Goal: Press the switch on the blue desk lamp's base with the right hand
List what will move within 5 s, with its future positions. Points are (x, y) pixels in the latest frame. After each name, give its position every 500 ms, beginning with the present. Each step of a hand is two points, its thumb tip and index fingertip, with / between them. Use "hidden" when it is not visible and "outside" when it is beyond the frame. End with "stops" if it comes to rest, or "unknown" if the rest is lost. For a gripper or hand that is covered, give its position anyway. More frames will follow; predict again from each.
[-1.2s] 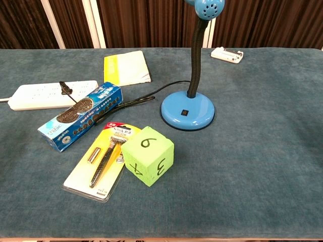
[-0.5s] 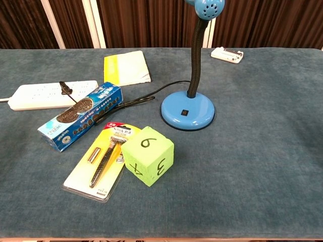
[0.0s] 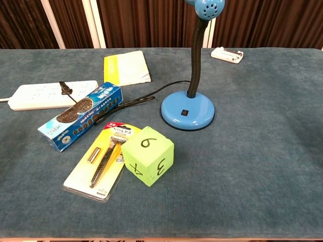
right robot hand: outside outside (286, 105)/(255, 83) (257, 112)/(228, 94) (228, 117)/(203, 103) (211, 118)/(191, 104) (206, 121)/(185, 108) (206, 124)/(185, 112) (204, 126)/(184, 113) (203, 130)/(183, 114) (205, 122)/(184, 107)

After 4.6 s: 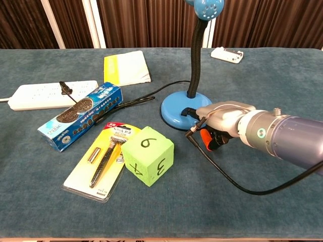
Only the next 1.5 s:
right robot hand: (203, 131)/(183, 114) (205, 120)/(184, 105) (268, 117)/(243, 75) outside

